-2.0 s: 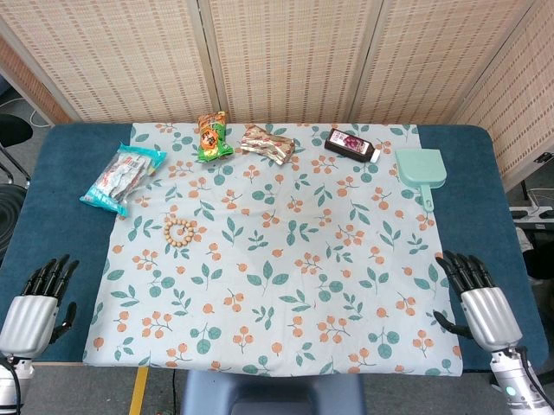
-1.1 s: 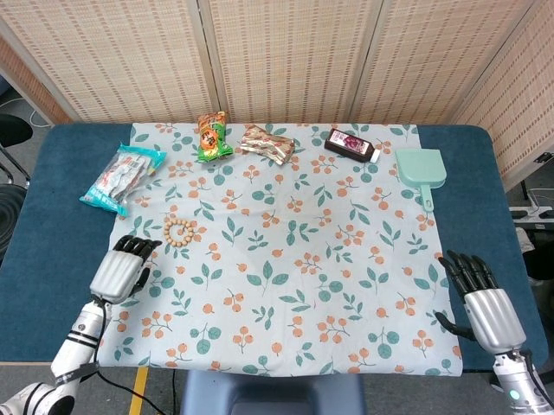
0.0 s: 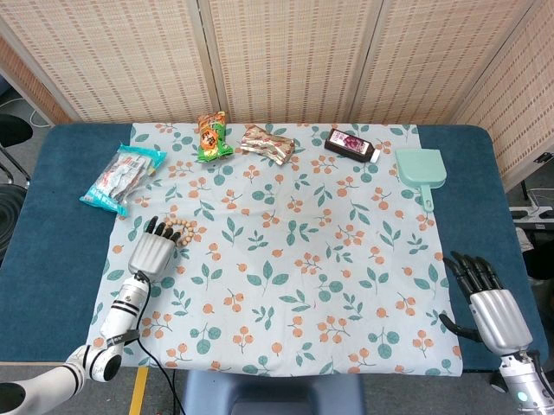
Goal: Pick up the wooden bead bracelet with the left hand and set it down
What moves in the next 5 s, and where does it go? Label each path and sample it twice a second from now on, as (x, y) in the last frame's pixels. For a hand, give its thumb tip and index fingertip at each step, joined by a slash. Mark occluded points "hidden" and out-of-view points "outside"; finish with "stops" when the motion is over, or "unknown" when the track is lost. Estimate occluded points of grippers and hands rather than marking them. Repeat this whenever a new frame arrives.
wooden bead bracelet: (178, 232) (178, 232) (177, 233) (173, 239) hidden hidden hidden (133, 226) (149, 221) (141, 217) (145, 216)
left robot hand: (173, 247)/(180, 233) (176, 246)/(183, 235) (177, 246)/(185, 236) (177, 244)/(183, 237) (174, 241)/(180, 235) (170, 231)/(176, 225) (155, 221)/(159, 217) (135, 218)/(137, 227) (144, 209)/(153, 220) (138, 203)/(145, 217) (133, 198)/(150, 214)
right robot hand: (440, 315)/(443, 259) (439, 316)/(441, 260) (441, 316)/(444, 259) (441, 317)/(444, 260) (441, 318)/(444, 261) (441, 318)/(443, 261) (439, 320)/(442, 262) (439, 322)/(440, 265) (438, 325)/(439, 268) (435, 327)/(436, 270) (434, 329)/(434, 271)

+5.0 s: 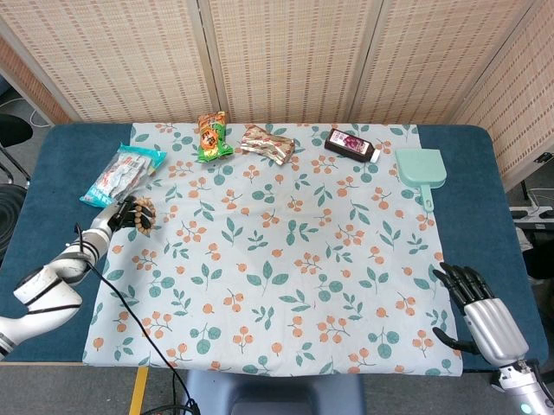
wooden bead bracelet: (145, 216) (165, 230) (167, 228) (167, 227) (169, 228) (170, 229) (172, 231) (174, 233) (176, 234) stops
left robot hand: (133, 198)/(150, 214) (151, 214)/(171, 228) (159, 216)/(174, 227) (157, 216)/(174, 225) (159, 219)/(176, 226) (163, 220)/(177, 226) (166, 223)/(179, 229) (168, 222)/(181, 230) (165, 220)/(182, 232) (171, 225)/(183, 232) (171, 226)/(184, 233)

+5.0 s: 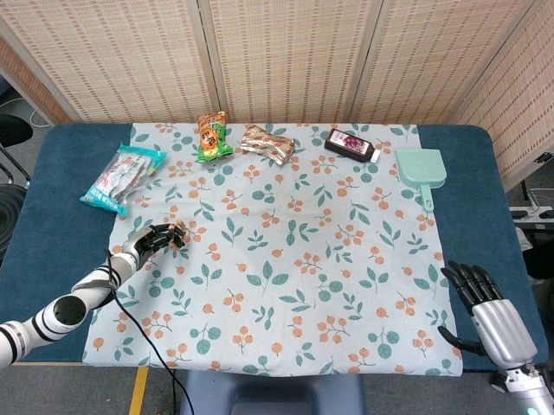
wooden bead bracelet: (177, 236) (180, 239) (184, 241) (184, 238) (182, 237) (183, 241) (185, 242) (186, 241) (186, 238) (185, 232) (188, 248)
left robot hand: (171, 226)/(184, 233) (173, 227)/(185, 236) (179, 230)/(191, 239) (178, 227)/(193, 236) (174, 224)/(193, 242) (178, 228)/(193, 246) (182, 232)/(195, 247) (183, 232)/(196, 248) (181, 230)/(195, 245) (178, 224)/(194, 239) (174, 252)/(188, 246)

